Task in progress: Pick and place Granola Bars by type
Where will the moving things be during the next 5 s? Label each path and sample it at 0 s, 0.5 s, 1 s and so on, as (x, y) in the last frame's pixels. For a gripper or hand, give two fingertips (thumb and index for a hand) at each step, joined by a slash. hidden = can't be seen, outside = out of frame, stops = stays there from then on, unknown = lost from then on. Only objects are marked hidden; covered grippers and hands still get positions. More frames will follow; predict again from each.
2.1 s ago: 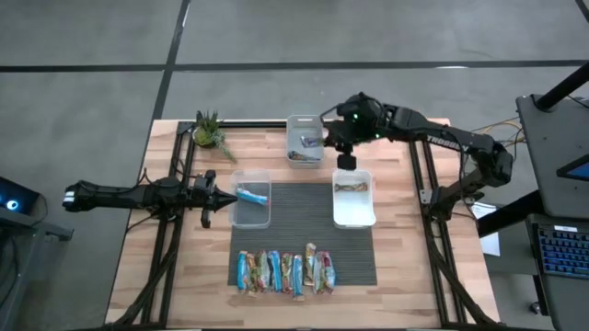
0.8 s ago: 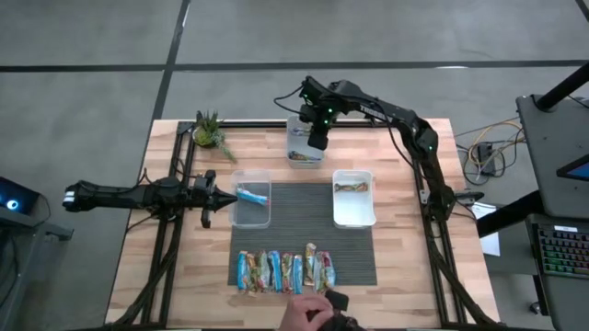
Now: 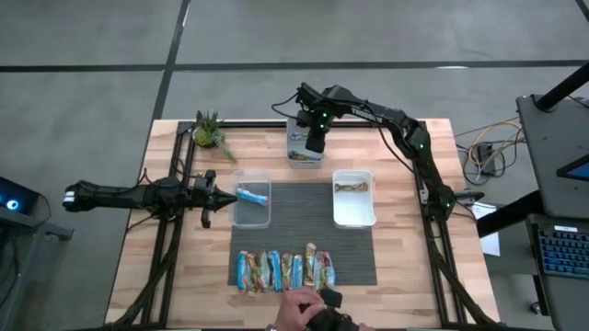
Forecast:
silver and dark blue granola bar: (303, 136) (302, 140) (303, 146) stops
human hand: (322, 306)/(323, 301) (319, 309)/(320, 303) (318, 311)/(320, 306) (318, 312)/(319, 307) (318, 312)/(319, 307) (319, 312)/(320, 309) (320, 318)/(321, 314) (322, 329)/(324, 325) outside outside outside
robot's right gripper: (312, 140)/(313, 138) (311, 142)/(311, 140) (311, 147)/(311, 145) (314, 149)/(314, 147) (311, 150)/(311, 147) (311, 155)/(313, 148) (310, 153)/(310, 147) (305, 158)/(305, 158) (316, 172)/(316, 172) (342, 193)/(342, 193) (351, 229)/(351, 229)

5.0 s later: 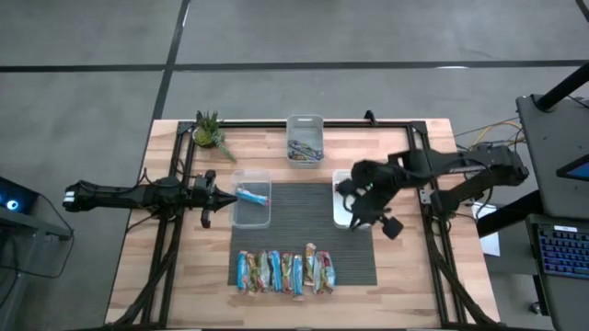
robot's right gripper: (351, 229)/(351, 229) (360, 263)/(360, 263) (365, 268)/(365, 268) (368, 269)/(368, 269) (368, 278)/(368, 278) (344, 263)/(344, 263) (338, 263)/(338, 263) (332, 266)/(325, 264) (340, 266)/(325, 261) (348, 264)/(334, 261) (343, 267)/(329, 265)

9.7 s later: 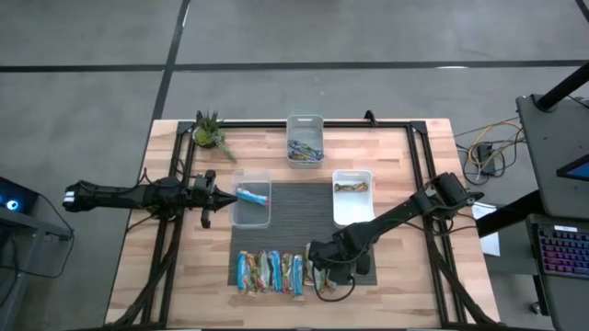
light blue granola bar: (329, 271) (329, 264) (329, 254) (327, 233) (317, 208) (307, 182) (292, 172) (275, 172) (257, 172) (250, 171) (250, 172)
robot's right gripper: (334, 267)/(332, 266) (334, 265)/(332, 265) (331, 250)/(329, 248) (331, 233)/(329, 231) (322, 206)/(321, 204) (317, 183)/(316, 181) (299, 171)/(298, 169) (273, 169)/(273, 167) (261, 175)/(262, 172) (257, 172)/(258, 170) (260, 176)/(260, 174)

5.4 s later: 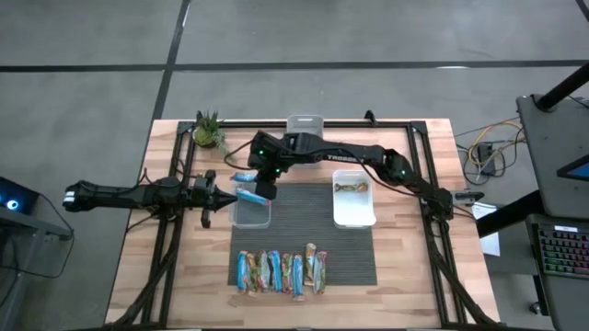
robot's right gripper: (257, 180)/(257, 178) (255, 179)/(255, 177) (258, 182)/(258, 180) (252, 181)/(253, 179) (255, 182)/(255, 179) (256, 182)/(256, 180) (259, 183)/(260, 179) (257, 183)/(258, 178) (262, 184)/(262, 184) (287, 199)/(287, 199) (311, 214)/(311, 214)

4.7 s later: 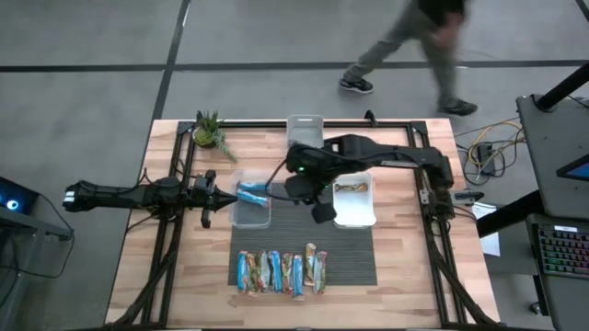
robot's right gripper: (296, 203)/(296, 203) (322, 223)/(322, 223) (345, 249)/(345, 249) (340, 273)/(340, 273) (333, 277)/(333, 277) (334, 273)/(322, 268) (336, 271)/(321, 267) (332, 268)/(318, 265) (326, 269)/(313, 265) (330, 268)/(317, 264) (331, 265)/(318, 262)

